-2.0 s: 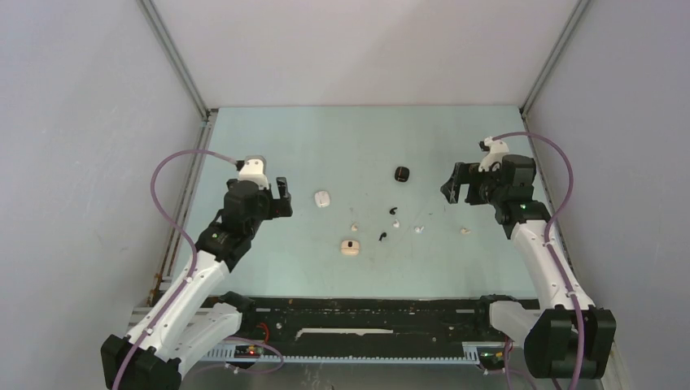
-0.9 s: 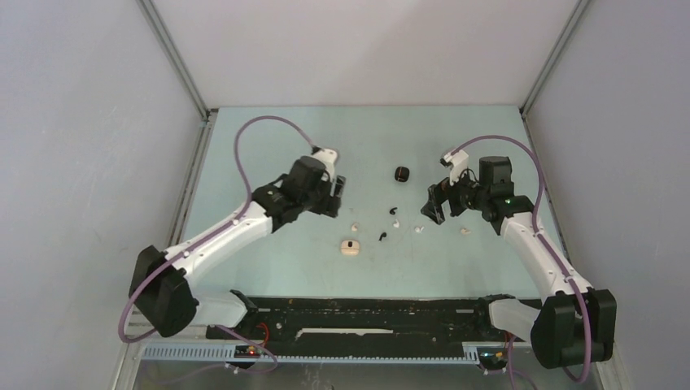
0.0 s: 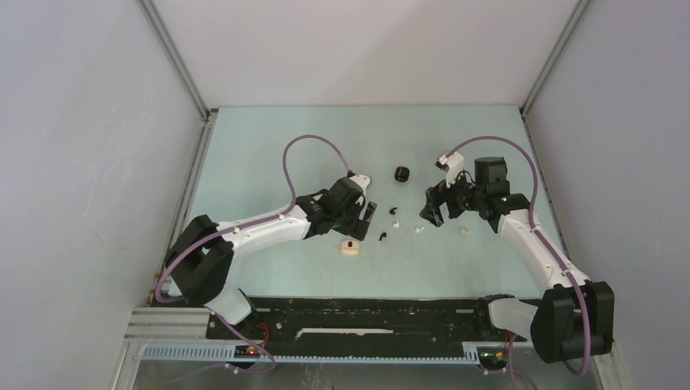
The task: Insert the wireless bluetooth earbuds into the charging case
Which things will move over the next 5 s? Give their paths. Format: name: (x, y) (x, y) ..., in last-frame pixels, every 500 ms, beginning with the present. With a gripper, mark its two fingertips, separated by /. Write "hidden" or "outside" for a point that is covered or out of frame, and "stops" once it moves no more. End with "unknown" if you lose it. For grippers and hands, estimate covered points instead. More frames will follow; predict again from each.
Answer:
black charging case: (402, 173) hidden hidden (403, 174) (404, 175) (404, 176) hidden hidden (387, 226) hidden hidden
black earbud: (394, 210) (394, 210) (394, 210) (394, 210) (394, 210) (394, 214) (395, 228) (396, 238) stops
robot's left gripper: (342, 221)/(366, 231) (381, 170)/(405, 176) (397, 170)/(418, 173) (392, 172)/(409, 172) (397, 174)/(412, 173) (396, 181)/(407, 181) (383, 217)/(393, 223) (397, 220)/(404, 229) (386, 202)/(403, 215) (379, 219)/(395, 230) (383, 223)/(393, 230)
robot's right gripper: (421, 213)/(441, 197) (432, 202)/(454, 191) (449, 192)/(473, 187) (450, 192)/(473, 187) (449, 193)/(472, 189) (448, 193)/(472, 189) (442, 197)/(463, 193) (428, 207)/(436, 206) stops

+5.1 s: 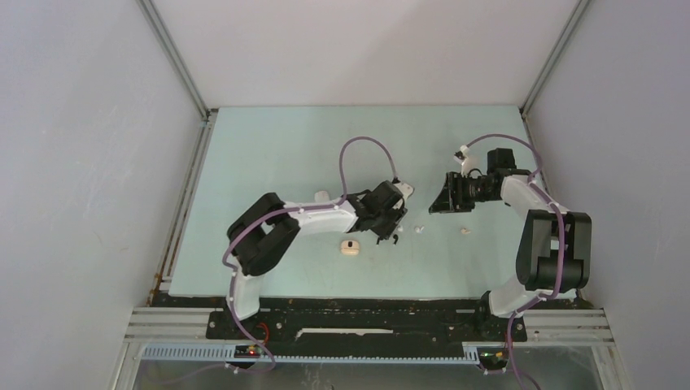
black charging case: hidden (406, 218) (407, 218) (408, 217) (408, 216) (411, 212) (414, 211) (415, 210) (414, 211) (414, 213) (402, 231)
robot's left gripper: (381, 224)/(391, 231) (400, 213)/(408, 223) (403, 217)/(411, 227) (404, 217)/(411, 228) (401, 215)/(410, 229) (383, 213)/(394, 219) (407, 203)/(409, 206) (398, 205)/(401, 207) (406, 207)/(409, 209) (411, 209)/(412, 210) (391, 233)/(393, 236)
robot's right gripper: (430, 209)/(439, 210) (422, 210)/(427, 211) (411, 215)/(415, 215) (409, 220)/(412, 220) (409, 221)/(410, 221) (416, 213)/(416, 212) (420, 211)/(419, 210) (420, 212)/(420, 211) (420, 212)/(419, 211) (420, 213)/(419, 212) (418, 226)/(418, 216)

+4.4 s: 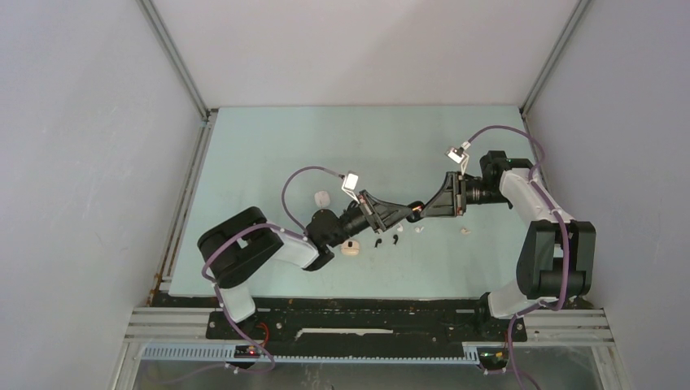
black charging case: (415, 211) (403, 229) (392, 246) (387, 254) (385, 255) (385, 255) (385, 254) (386, 253) (387, 252) (390, 254) (369, 255)
robot's left gripper: (411, 209)/(412, 210) (393, 232)/(395, 234) (384, 247)/(386, 252) (385, 251)/(386, 256) (385, 252)/(386, 257) (379, 247)/(385, 263) (384, 253)/(387, 265) (387, 257)/(389, 262) (388, 256)/(389, 261) (390, 260)/(391, 265) (369, 260)/(370, 265)
robot's right gripper: (420, 213)/(419, 212) (420, 221)/(420, 213) (404, 247)/(404, 230) (394, 252)/(392, 236) (391, 259)/(390, 250) (392, 255)/(391, 250) (393, 255)/(392, 249) (393, 256)/(392, 250) (393, 256)/(392, 245) (398, 241)/(396, 230) (402, 222)/(404, 218)

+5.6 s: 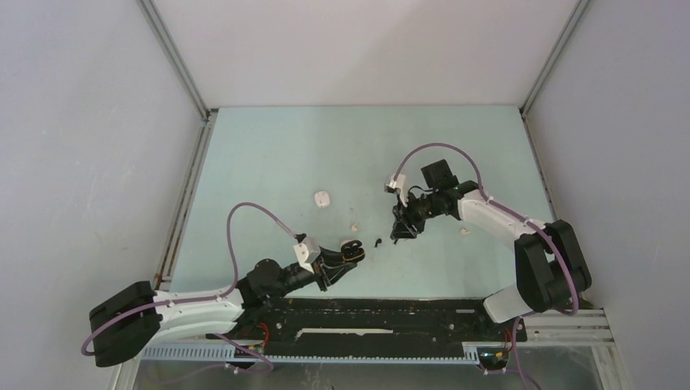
robot's left gripper: (354, 257)/(356, 262) (348, 248)/(351, 252) (346, 246)/(349, 250) (346, 246)/(348, 250) (346, 247)/(349, 251) (348, 251)/(351, 254) (355, 253)/(358, 256) (364, 249)/(366, 254) (363, 248)/(366, 252) (368, 260)/(369, 265) (370, 262)/(371, 267)
robot's right gripper: (390, 236)/(393, 228) (393, 236)/(394, 228) (390, 233)/(393, 227) (392, 238)/(396, 233) (394, 238)/(396, 235) (400, 214)/(402, 211) (399, 194)/(400, 190) (378, 227)/(379, 223) (372, 234)/(372, 230) (363, 252)/(363, 248) (357, 257)/(357, 253)

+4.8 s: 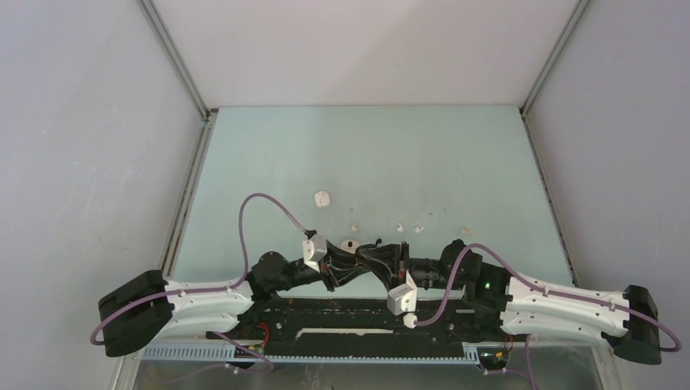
robot's right gripper: (358, 257)/(358, 254) (356, 258)/(356, 254) (356, 257)/(356, 254) (356, 257)/(355, 253) (356, 257)/(355, 254) (356, 258)/(355, 255) (358, 260)/(356, 255) (359, 261)/(357, 252) (363, 272)/(356, 249) (367, 267)/(361, 239) (401, 229)/(406, 209)

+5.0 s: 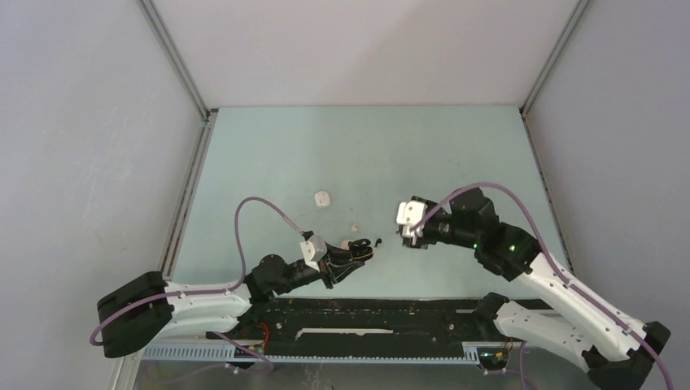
black charging case: (361, 250) (356, 249) (352, 248) (348, 248) stops
black earbud: (377, 242) (377, 242) (377, 242) (377, 242) (377, 242) (377, 242) (377, 242) (377, 242) (384, 239) (391, 221) hidden
robot's left gripper: (362, 255)/(364, 260) (354, 250)/(356, 254) (350, 253)/(352, 257) (349, 254)/(352, 258) (349, 254)/(351, 258) (348, 254)/(351, 259) (349, 254)/(351, 259) (349, 254)/(351, 259) (348, 254)/(350, 258) (345, 253)/(348, 258) (349, 248)/(352, 252)
robot's right gripper: (397, 230)/(401, 210) (418, 249)/(421, 236) (408, 244)/(411, 234) (386, 243)/(389, 236) (385, 241)/(389, 234) (379, 243)/(383, 237) (378, 242)/(381, 237) (377, 241)/(379, 238) (384, 239)/(386, 236) (404, 199)/(406, 195) (405, 189)/(407, 184)

